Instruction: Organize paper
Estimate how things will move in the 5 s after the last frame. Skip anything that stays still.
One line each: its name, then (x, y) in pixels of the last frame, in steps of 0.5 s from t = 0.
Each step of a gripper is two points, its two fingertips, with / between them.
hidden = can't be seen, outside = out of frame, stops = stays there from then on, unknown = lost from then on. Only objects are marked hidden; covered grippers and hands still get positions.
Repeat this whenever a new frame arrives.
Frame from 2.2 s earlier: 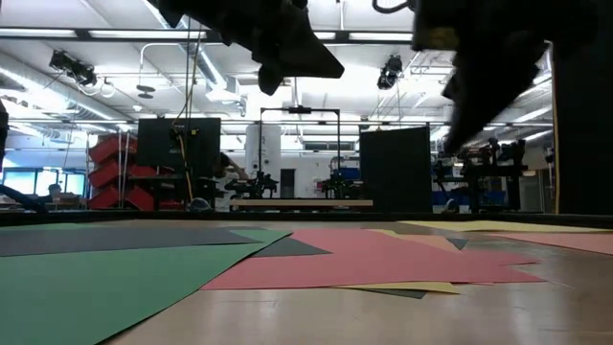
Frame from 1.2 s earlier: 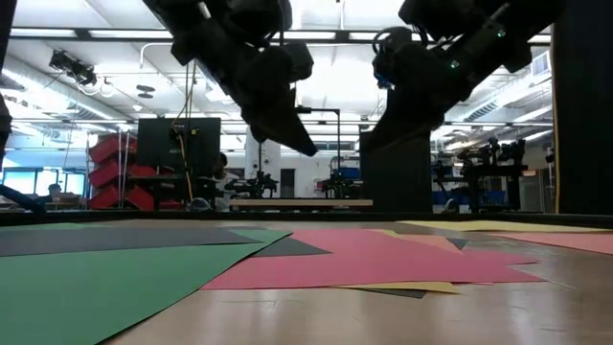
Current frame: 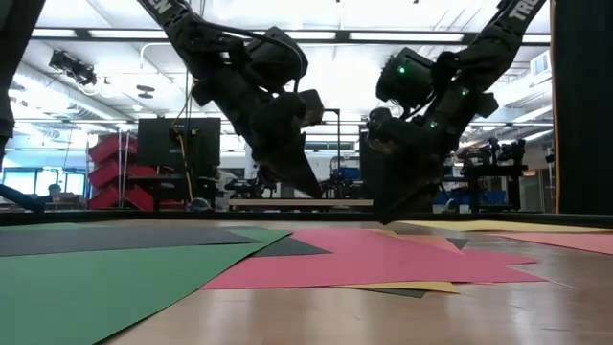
yellow paper sheet: (351, 254) (351, 255) (351, 257) (333, 256) (315, 256) (303, 253) (305, 251) (314, 253) (325, 256) (340, 257) (350, 255)
pink paper sheet: (362, 259) (361, 260) (360, 263) (340, 260) (320, 257) (308, 252) (311, 250) (320, 256) (330, 260) (340, 263) (344, 263)
orange paper sheet: (375, 253) (376, 254) (378, 257) (372, 258) (365, 260) (361, 261) (361, 261) (364, 260) (372, 259) (378, 258) (380, 258)
black paper sheet: (364, 260) (364, 261) (364, 265) (352, 265) (340, 266) (333, 266) (333, 266) (336, 266) (347, 266) (354, 266) (358, 267)
pink paper sheet: (356, 254) (357, 255) (358, 258) (352, 259) (346, 260) (342, 261) (342, 261) (343, 261) (347, 260) stops
robot's left gripper: (320, 197)/(320, 197) (308, 225)/(308, 225) (306, 238)/(306, 238) stops
robot's right gripper: (376, 216)/(381, 222) (389, 225)/(394, 230) (387, 242)/(394, 248) (396, 216)/(397, 235) (397, 213)/(399, 233) (386, 220)/(395, 238) (392, 220)/(398, 242) (402, 212)/(408, 237) (408, 209)/(412, 237) (384, 208)/(393, 233) (375, 219)/(382, 232)

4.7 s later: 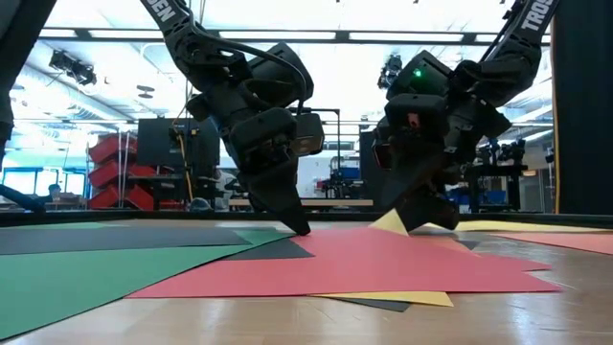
yellow paper sheet: (346, 256) (353, 255) (378, 250) (380, 243) (381, 235) (380, 230) (378, 227) (376, 224) (376, 222) stops
pink paper sheet: (343, 264) (345, 263) (340, 263) (342, 256) (344, 249) (344, 245) stops
orange paper sheet: (378, 258) (381, 258) (393, 260) stops
robot's left gripper: (305, 240)/(305, 240) (306, 239)/(306, 239) (318, 221)/(318, 221) (339, 139)/(339, 139) (309, 158)/(309, 155) (312, 168)/(309, 161) (310, 187)/(306, 180) (307, 189)/(303, 182) (306, 189)/(303, 182) (304, 193)/(300, 187) (303, 190)/(301, 187)
robot's right gripper: (382, 210)/(390, 233) (377, 224)/(379, 228) (374, 211)/(374, 211) (372, 178)/(372, 178) (369, 172)/(369, 172) (356, 157)/(356, 157) (357, 159)/(357, 159) (352, 165)/(352, 165) (357, 173)/(357, 173) (353, 168)/(353, 168) (353, 167)/(353, 167)

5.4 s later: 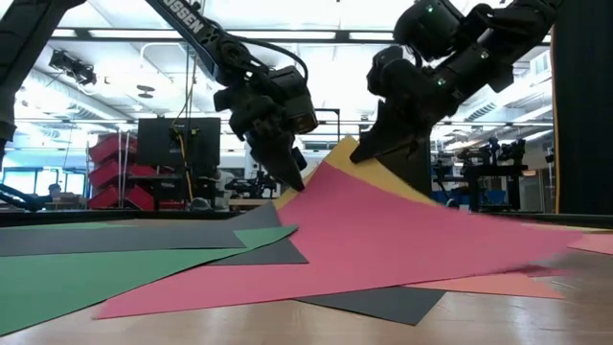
yellow paper sheet: (378, 214) (369, 202) (359, 190) (359, 190) (359, 190) (361, 190) (347, 193) (342, 196) (340, 198) (344, 199) (350, 199)
pink paper sheet: (345, 241) (353, 229) (361, 216) (361, 216) (361, 216) (361, 217) (350, 219) (346, 220) (352, 221) (351, 225) (348, 229)
orange paper sheet: (397, 262) (397, 262) (397, 262) (397, 262) (397, 262) (397, 262) (397, 262) (397, 262) (405, 270) stops
black paper sheet: (351, 274) (351, 274) (351, 274) (351, 274) (351, 274) (351, 274) (351, 274) (351, 274) (350, 285) stops
robot's left gripper: (302, 189)/(302, 189) (318, 150)/(318, 150) (306, 143)/(306, 143) (324, 133)/(322, 130) (314, 156)/(309, 149) (310, 179)/(308, 176) (296, 178)/(296, 178) (301, 167)/(301, 167) (303, 165)/(303, 165) (300, 168)/(300, 168) (305, 166)/(305, 166)
robot's right gripper: (351, 159)/(351, 159) (349, 126)/(349, 126) (352, 131)/(352, 131) (352, 130)/(352, 130) (351, 130)/(351, 130) (351, 129)/(351, 129) (351, 130)/(351, 130) (359, 143)/(362, 148) (353, 181)/(353, 182) (344, 169)/(344, 169) (345, 166)/(345, 166)

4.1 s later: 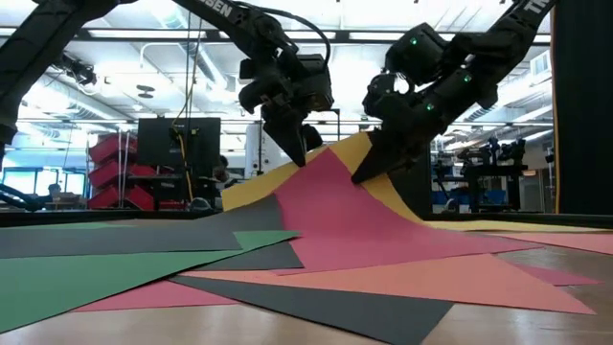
yellow paper sheet: (339, 198) (345, 199) (351, 199) (354, 199) (352, 199) (351, 198) (352, 202) (364, 192) (374, 172) (382, 156) (389, 155)
pink paper sheet: (353, 221) (351, 225) (348, 229) (346, 232) (346, 231) (345, 230) (345, 233) (359, 219) (355, 233) (352, 243) (353, 246)
robot's left gripper: (302, 166)/(302, 166) (300, 169)/(300, 169) (310, 162)/(310, 162) (333, 124)/(331, 120) (349, 138)/(345, 127) (350, 143)/(346, 132) (352, 157)/(352, 156) (350, 144)/(350, 144) (353, 116)/(353, 116) (359, 86)/(359, 86) (360, 88)/(359, 88)
robot's right gripper: (352, 180)/(352, 180) (345, 167)/(345, 167) (345, 165)/(345, 165) (345, 165)/(345, 165) (342, 163)/(342, 163) (341, 161)/(341, 161) (343, 164)/(343, 164) (346, 144)/(346, 149) (370, 120)/(370, 134) (374, 137)/(376, 144) (377, 136)/(377, 136)

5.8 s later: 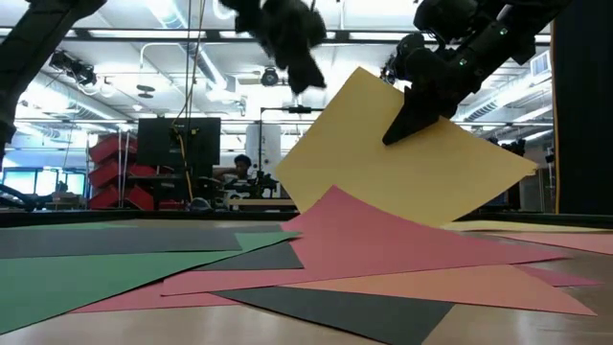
yellow paper sheet: (396, 157) (396, 153) (393, 152) (390, 151) (390, 148) (397, 142) (431, 152) (474, 169) (508, 185) (511, 196) (516, 199)
robot's left gripper: (322, 88)/(320, 82) (282, 96)/(283, 93) (260, 172)/(266, 158) (295, 186)/(303, 166) (305, 176)/(306, 170) (322, 119)/(322, 119) (358, 102)/(358, 102) (362, 123)/(362, 123) (364, 121)/(364, 121) (367, 121)/(367, 121) (368, 125)/(368, 125)
robot's right gripper: (383, 142)/(383, 142) (382, 134)/(382, 134) (381, 131)/(381, 131) (378, 128)/(378, 128) (379, 125)/(379, 125) (388, 113)/(388, 113) (425, 117)/(425, 117) (462, 142)/(462, 142) (485, 159)/(485, 159) (485, 182)/(485, 182) (495, 188)/(495, 188)

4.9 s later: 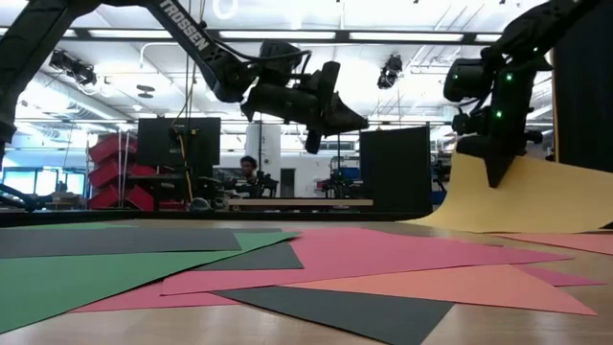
yellow paper sheet: (515, 198) (518, 202) (520, 206) (517, 211) (507, 223) (505, 227) (508, 227) (511, 227) stops
robot's left gripper: (367, 124)/(367, 124) (369, 127)/(369, 127) (368, 128)/(368, 128) (368, 129)/(368, 129) (364, 147)/(364, 147) (364, 143)/(364, 143) (357, 142)/(357, 142) stops
robot's right gripper: (493, 185)/(493, 185) (500, 197)/(503, 195) (497, 199)/(506, 193) (497, 200)/(510, 189) (460, 181)/(471, 178) (396, 192)/(397, 192) (389, 223)/(389, 223) (403, 222)/(403, 222) (407, 222)/(407, 222) (405, 200)/(405, 200) (447, 156)/(447, 156)

